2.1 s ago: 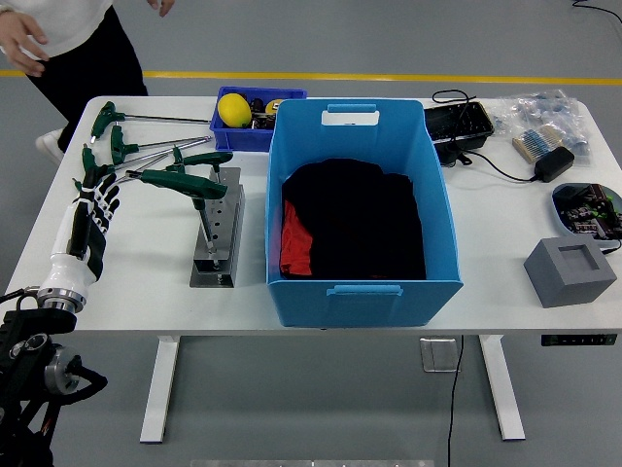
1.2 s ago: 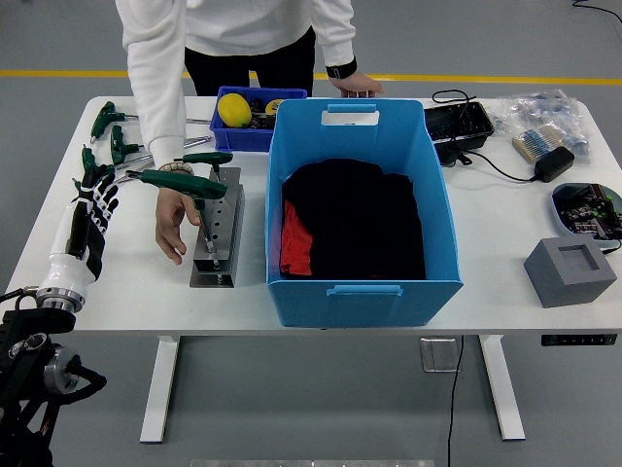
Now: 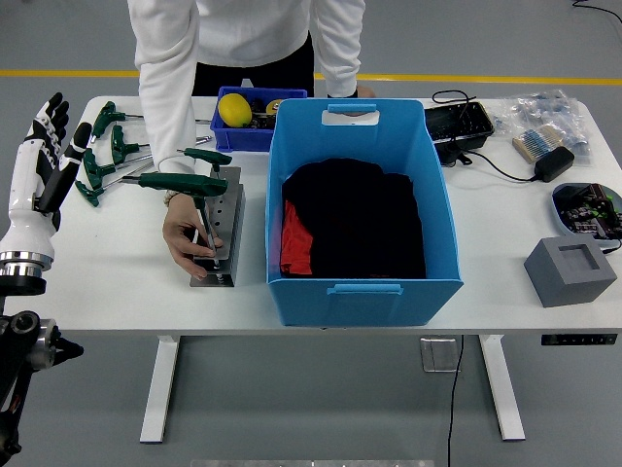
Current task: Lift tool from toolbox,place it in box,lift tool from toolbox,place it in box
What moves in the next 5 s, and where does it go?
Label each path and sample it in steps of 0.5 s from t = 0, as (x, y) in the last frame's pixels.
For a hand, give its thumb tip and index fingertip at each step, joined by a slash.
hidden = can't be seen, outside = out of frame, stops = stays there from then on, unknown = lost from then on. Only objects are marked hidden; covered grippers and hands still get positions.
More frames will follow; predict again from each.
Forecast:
large green T-handle hex key: (191, 202) (191, 202) (191, 202) (191, 202) (191, 202) (191, 202) (191, 202) (192, 202) (194, 201) (197, 199) (202, 194)
white and black robot hand: (87, 125)/(59, 94) (231, 185)/(192, 87) (211, 217)/(204, 133) (217, 225)/(210, 147) (218, 217)/(199, 167) (227, 210)/(192, 177) (235, 204)/(189, 179) (236, 201)/(189, 178) (238, 201)/(193, 176) (239, 199)/(195, 173) (241, 195)/(199, 166)
human hand on the left: (222, 242)/(214, 255) (222, 243)/(214, 255) (222, 243)/(214, 255) (222, 243)/(214, 255) (222, 243)/(214, 255) (222, 243)/(214, 255) (221, 243)/(214, 255) (220, 242)/(214, 255) (220, 241)/(212, 254) (209, 233)/(195, 255) (198, 169)/(185, 189)

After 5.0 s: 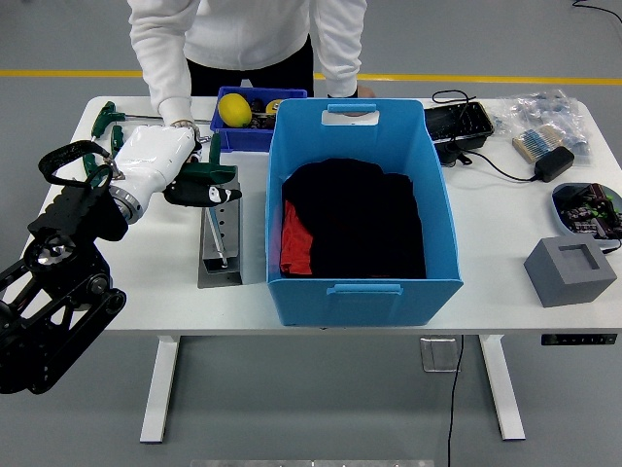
large green T-handle hex key: (202, 194) (205, 179) (207, 160) (209, 128) (268, 102) (336, 130) (381, 187) (384, 237) (296, 282) (279, 240) (277, 240)
white and black robot hand: (241, 195)/(199, 166) (238, 174)/(203, 147) (239, 155)/(205, 126) (239, 123)/(206, 93) (301, 100)/(267, 61) (365, 130)/(339, 89) (404, 190)/(390, 154) (425, 224)/(424, 187) (445, 216)/(457, 170) (419, 180)/(432, 128) (343, 133)/(345, 84)
human hand on the left: (198, 169)/(185, 189) (256, 148)/(246, 169) (263, 167)/(244, 195) (262, 181)/(238, 197) (262, 183)/(237, 197) (262, 183)/(237, 197) (262, 183)/(237, 197) (262, 184)/(237, 198) (262, 186)/(237, 199) (261, 189)/(237, 201) (261, 192)/(238, 201)
human hand on the right: (340, 103)/(373, 103) (340, 103)/(373, 103) (340, 103)/(373, 103) (340, 103)/(373, 103) (340, 103)/(373, 103) (340, 103)/(373, 103) (340, 103)/(373, 103) (340, 103)/(373, 103) (341, 103)/(373, 103) (349, 103)/(377, 108) (386, 104)/(389, 131)

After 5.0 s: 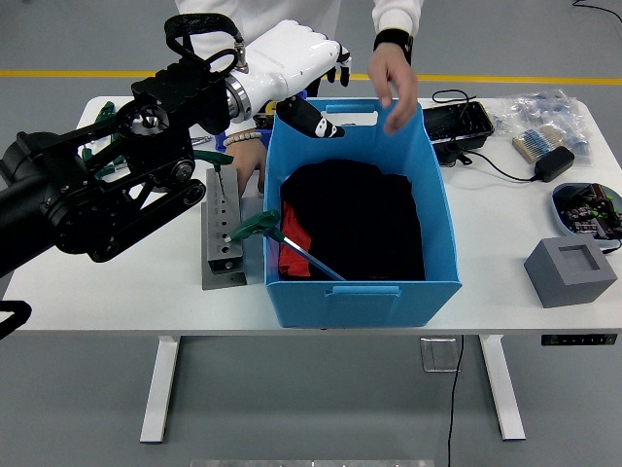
large green T-handle hex key: (277, 240) (281, 231) (337, 243) (370, 255) stops
white and black robot hand: (343, 133)/(345, 84) (275, 138)/(270, 96) (228, 125)/(209, 92) (191, 126)/(183, 118) (157, 150)/(179, 175) (161, 184)/(190, 204) (172, 181)/(201, 200) (178, 169)/(206, 192) (183, 161)/(210, 186) (188, 153)/(214, 178) (189, 148)/(218, 171)
human hand on the right: (386, 104)/(389, 131) (334, 234)/(336, 253) (344, 222)/(354, 233) (366, 168)/(382, 174) (384, 92)/(401, 94) (371, 97)/(398, 96) (367, 102)/(398, 100) stops

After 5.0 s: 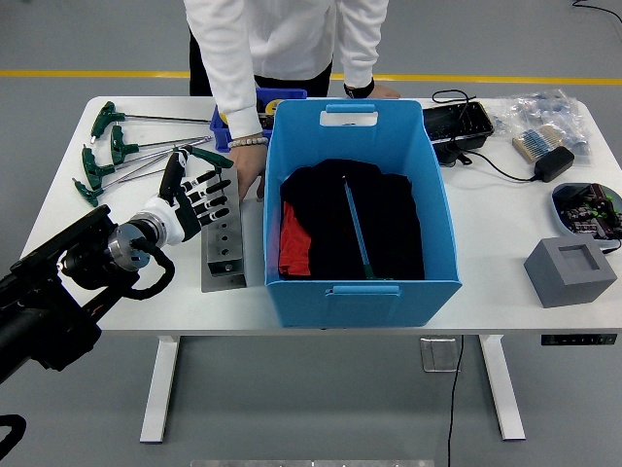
small green T-handle hex key: (215, 169) (215, 169) (220, 168) (222, 165) (224, 159) (226, 138) (242, 114) (314, 121) (358, 165) (371, 191) (372, 193)
white and black robot hand: (189, 148)/(218, 171) (196, 142)/(222, 169) (205, 127)/(237, 163) (205, 118)/(246, 158) (205, 111)/(250, 152) (202, 88)/(252, 131) (214, 56)/(271, 103) (297, 59)/(338, 100) (379, 129)/(371, 154) (412, 213)/(385, 197) (398, 230)/(375, 185)
human hand on the left: (260, 196)/(239, 203) (260, 196)/(239, 203) (261, 195)/(240, 203) (262, 191)/(241, 201) (266, 184)/(243, 199) (267, 167)/(245, 195) (196, 92)/(179, 111) outside outside outside outside
human hand on the right: (367, 102)/(398, 100) (367, 102)/(398, 100) (367, 102)/(398, 100) (367, 102)/(398, 100) (367, 102)/(398, 100) (367, 102)/(398, 100) (367, 102)/(398, 100) (331, 76)/(344, 82) (175, 42)/(187, 54) outside outside

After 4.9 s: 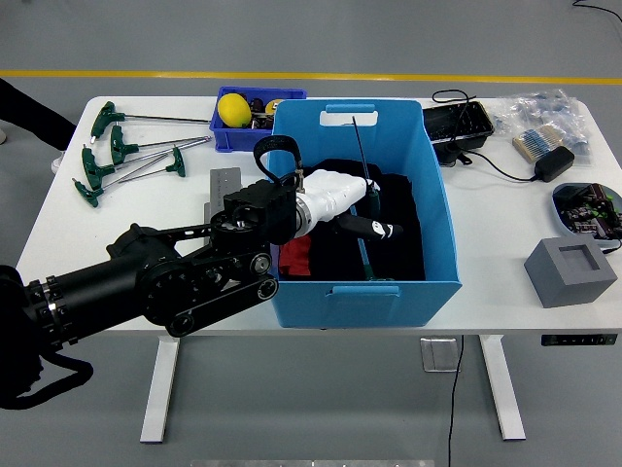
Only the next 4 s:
small green T-handle hex key: (369, 183) (382, 235) stops
white and black robot hand: (401, 231)/(377, 187) (385, 229)/(365, 176) (355, 148)/(334, 93) (261, 103)/(238, 27) (184, 96)/(149, 16) (157, 93)/(143, 41) (162, 113)/(159, 85) (155, 128)/(153, 120) (124, 130)/(136, 125)

